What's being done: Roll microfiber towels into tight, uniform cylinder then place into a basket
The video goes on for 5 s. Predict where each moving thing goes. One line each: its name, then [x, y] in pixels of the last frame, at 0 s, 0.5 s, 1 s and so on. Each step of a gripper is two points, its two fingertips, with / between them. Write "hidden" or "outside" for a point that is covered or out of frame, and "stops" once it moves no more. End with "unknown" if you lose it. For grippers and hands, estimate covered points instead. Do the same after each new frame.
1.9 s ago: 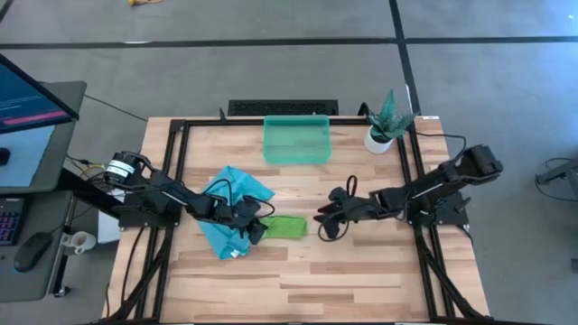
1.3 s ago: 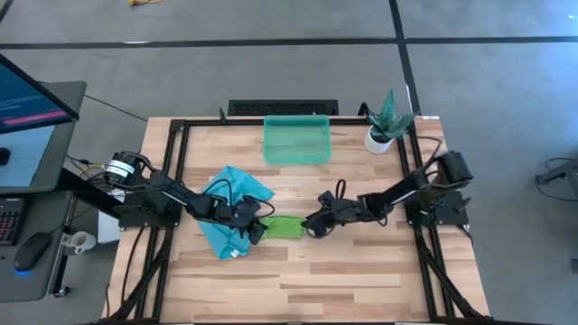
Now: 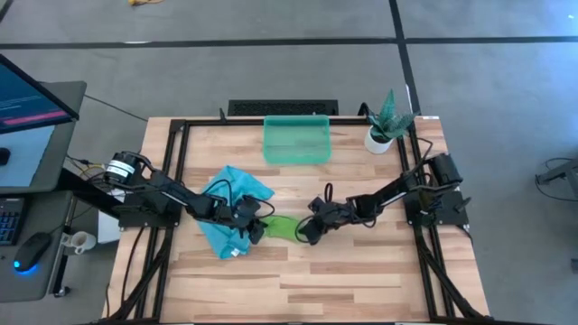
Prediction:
green towel: [282, 227] [283, 227] [285, 212] [292, 183] [299, 155] [299, 144] [297, 142] [298, 152] stops
robot's left gripper: [265, 223]/[266, 224] [270, 225]/[271, 226] [275, 212]/[275, 213] [283, 181]/[284, 183] [287, 155]/[288, 157] [282, 135]/[283, 137] [283, 144]/[284, 145] [284, 156]/[285, 157] [284, 154]/[286, 158] [286, 142]/[289, 148] [279, 139]/[282, 147]
robot's right gripper: [300, 233]/[302, 231] [298, 232]/[298, 231] [299, 214]/[299, 213] [307, 186]/[307, 185] [310, 157]/[310, 156] [308, 143]/[309, 142] [313, 145]/[314, 144] [317, 153]/[317, 153] [318, 154]/[318, 154] [320, 157]/[320, 155] [320, 158]/[322, 155]

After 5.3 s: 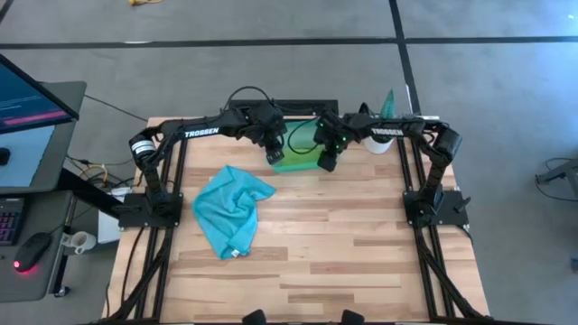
robot's left gripper: [278, 141]/[281, 148] [276, 147]/[279, 155] [287, 175]/[288, 183] [278, 166]/[280, 174] [275, 163]/[278, 171] [275, 193]/[277, 202] [278, 222]/[280, 231] [282, 233]/[282, 242] [252, 214]/[255, 223] [232, 228]/[236, 236] [222, 245]/[227, 253]
robot's right gripper: [321, 159]/[325, 151] [330, 156]/[334, 145] [325, 171]/[329, 160] [315, 210]/[313, 195] [318, 219]/[314, 204] [318, 221]/[313, 206] [320, 247]/[312, 231] [309, 245]/[303, 228] [307, 224]/[306, 207] stops

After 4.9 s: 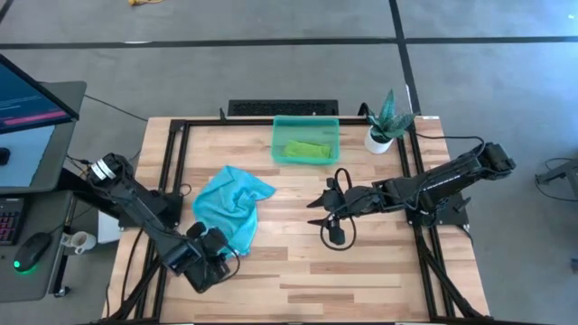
robot's left gripper: [222, 245]/[227, 253] [224, 243]/[229, 251] [221, 244]/[227, 252] [218, 242]/[223, 250] [222, 242]/[228, 250] [220, 242]/[226, 250] [219, 242]/[225, 250] [220, 243]/[221, 245] [223, 246]/[223, 246] [215, 252]/[215, 252] [209, 250]/[209, 250]
robot's right gripper: [307, 223]/[307, 207] [307, 223]/[307, 207] [307, 223]/[307, 207] [307, 223]/[307, 207] [307, 223]/[307, 207] [307, 223]/[307, 207] [307, 223]/[307, 207] [307, 223]/[307, 207] [301, 226]/[300, 210] [273, 229]/[273, 213] [248, 241]/[249, 225]

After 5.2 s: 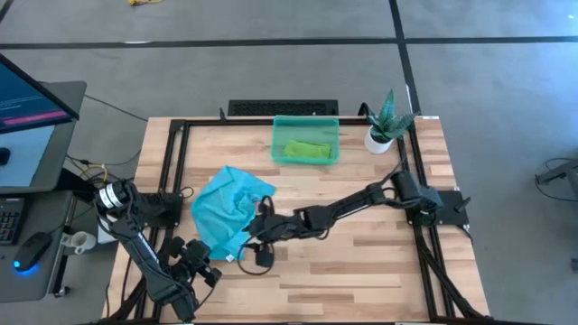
blue towel: [228, 211] [228, 211] [228, 211] [237, 214] [238, 216] [238, 216] [239, 216] [241, 215] [243, 215] [244, 214] [248, 209]
robot's left gripper: [209, 250]/[209, 250] [209, 250]/[209, 250] [210, 250]/[210, 250] [245, 255]/[245, 255] [249, 258]/[249, 258] [242, 252]/[242, 252] [247, 247]/[247, 247] [262, 244]/[262, 244] [264, 246]/[264, 246] [260, 246]/[260, 246] [245, 242]/[245, 242]
robot's right gripper: [242, 246]/[243, 231] [235, 250]/[236, 235] [240, 253]/[241, 238] [270, 245]/[270, 230] [257, 262]/[257, 246] [259, 258]/[260, 242] [259, 259]/[260, 244] [271, 259]/[271, 244] [274, 255]/[275, 241] [276, 248]/[276, 247] [280, 230]/[280, 229]

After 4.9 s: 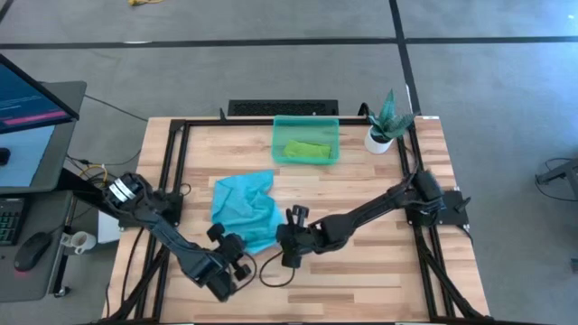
blue towel: [246, 211] [259, 200] [280, 198] [312, 207] [310, 232] [316, 225] [321, 229] [321, 235] [321, 239] [320, 240] [314, 239]
robot's left gripper: [246, 242]/[246, 242] [243, 230]/[243, 230] [242, 201]/[242, 201] [244, 197]/[244, 197] [242, 203]/[243, 206] [248, 205]/[253, 216] [274, 229]/[276, 240] [290, 230]/[290, 242] [299, 227]/[299, 238] [305, 226]/[303, 237] [303, 234]/[301, 244]
robot's right gripper: [280, 234]/[280, 233] [286, 201]/[286, 201] [303, 170]/[304, 170] [311, 192]/[311, 192] [319, 212]/[320, 211] [321, 199]/[321, 198] [323, 213]/[323, 212] [324, 224]/[324, 223] [323, 222]/[323, 221] [324, 224]/[324, 223] [318, 220]/[318, 219]

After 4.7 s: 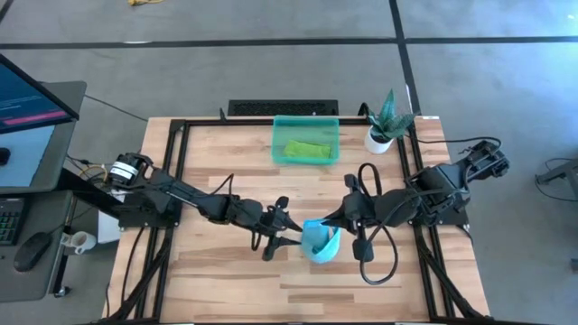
blue towel: [320, 240] [311, 237] [312, 236] [312, 234] [307, 235] [295, 238] [280, 234] [279, 218] [276, 233] [273, 248] [271, 256]
robot's left gripper: [304, 231]/[302, 242] [301, 234]/[298, 245] [295, 242]/[292, 252] [298, 247]/[296, 253] [284, 245]/[284, 245] [246, 219]/[246, 219] [224, 225]/[224, 225] [231, 206]/[231, 206] [226, 218]/[226, 218] [205, 251]/[205, 251] [194, 267]/[194, 267]
robot's right gripper: [323, 223]/[323, 222] [317, 219]/[317, 218] [321, 215]/[321, 214] [318, 211]/[318, 210] [327, 217]/[326, 216] [324, 242]/[325, 241] [325, 238]/[326, 237] [325, 203]/[326, 202] [331, 222]/[331, 221] [331, 244]/[331, 243] [332, 257]/[332, 256]

